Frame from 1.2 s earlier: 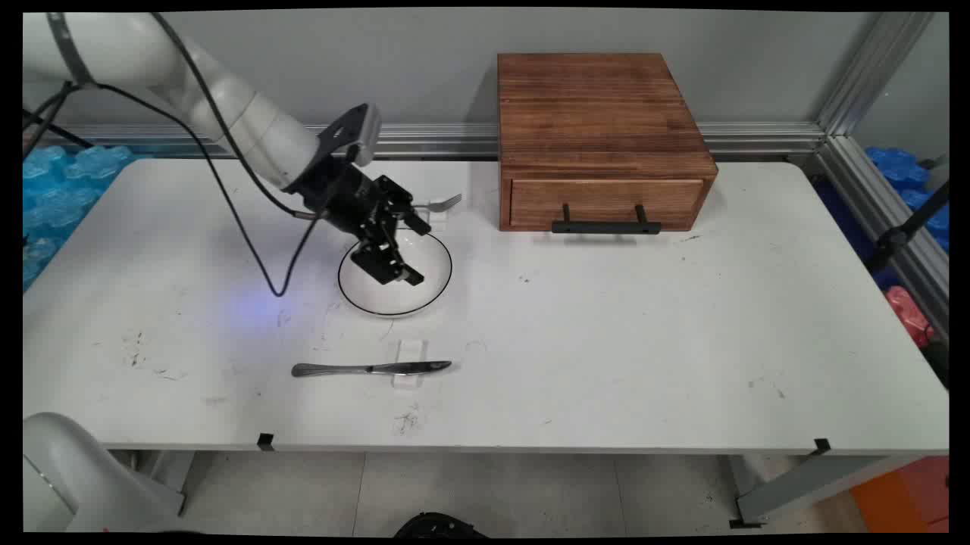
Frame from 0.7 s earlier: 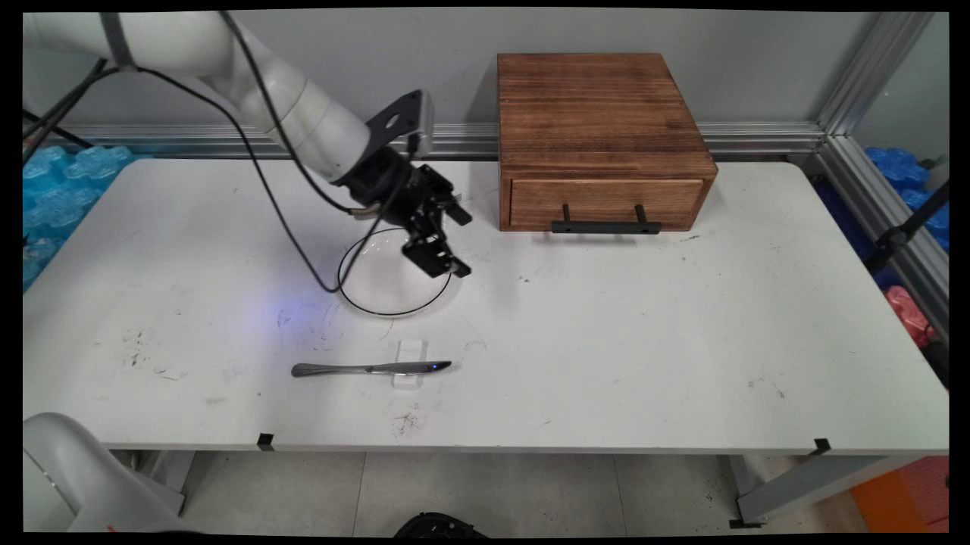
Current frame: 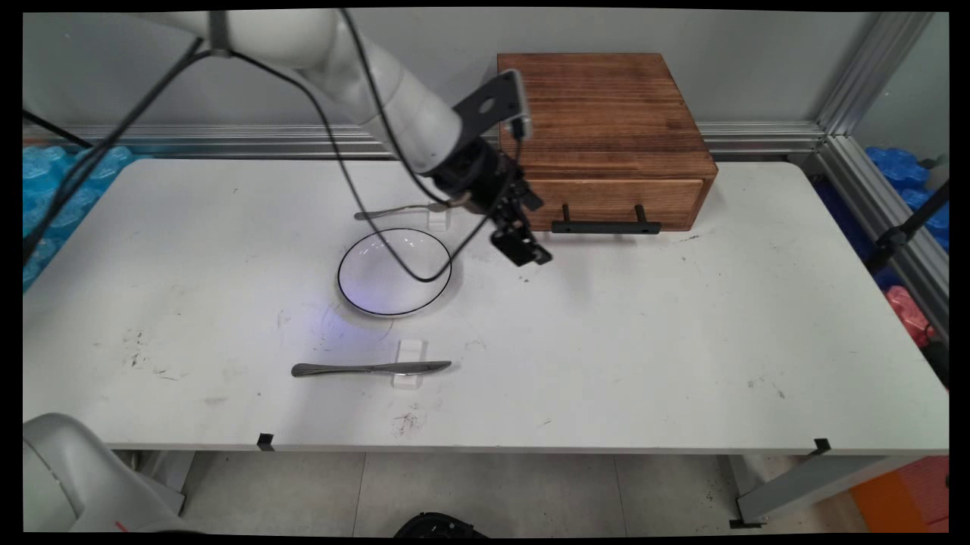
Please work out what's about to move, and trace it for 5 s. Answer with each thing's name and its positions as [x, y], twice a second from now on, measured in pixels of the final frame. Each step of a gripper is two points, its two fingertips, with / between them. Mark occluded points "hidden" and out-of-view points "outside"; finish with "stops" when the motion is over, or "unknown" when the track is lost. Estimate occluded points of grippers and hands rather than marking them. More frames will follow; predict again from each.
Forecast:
wooden drawer with black handle: [593, 145] [593, 145] [593, 145] [593, 145] [593, 145] [593, 145] [593, 148] [594, 151] [596, 158] [597, 166] [600, 174]
black robot gripper: [538, 204]/[546, 259] [584, 202]/[595, 255] [602, 203]/[611, 256] [609, 207]/[616, 259] [608, 212]/[615, 264] [606, 218]/[614, 268] [607, 224]/[614, 276] [608, 231]/[614, 285] [609, 240]/[616, 297] [609, 251]/[617, 308] [611, 262]/[619, 320]

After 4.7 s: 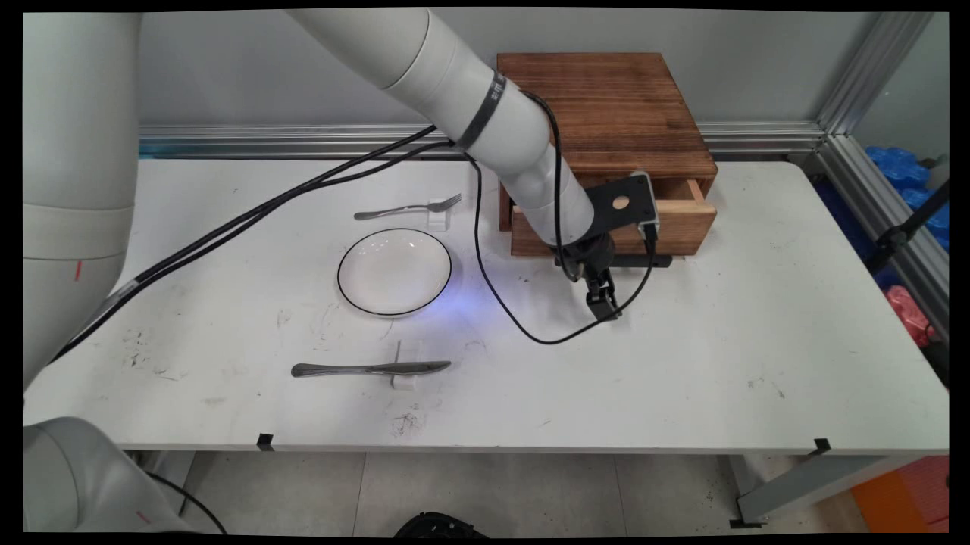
wooden drawer with black handle: [599, 170] [600, 177] [602, 181] [603, 187] [603, 192] [606, 201] [609, 212] [611, 223] [612, 233] [615, 242] [617, 250]
black robot gripper: [609, 256]/[617, 313] [612, 264]/[620, 323] [615, 270]/[623, 331] [618, 278]/[627, 339] [620, 287]/[629, 347] [621, 299]/[631, 359] [623, 314]/[633, 375] [624, 329]/[635, 392] [626, 343]/[636, 407] [627, 356]/[637, 421] [627, 366]/[637, 433]

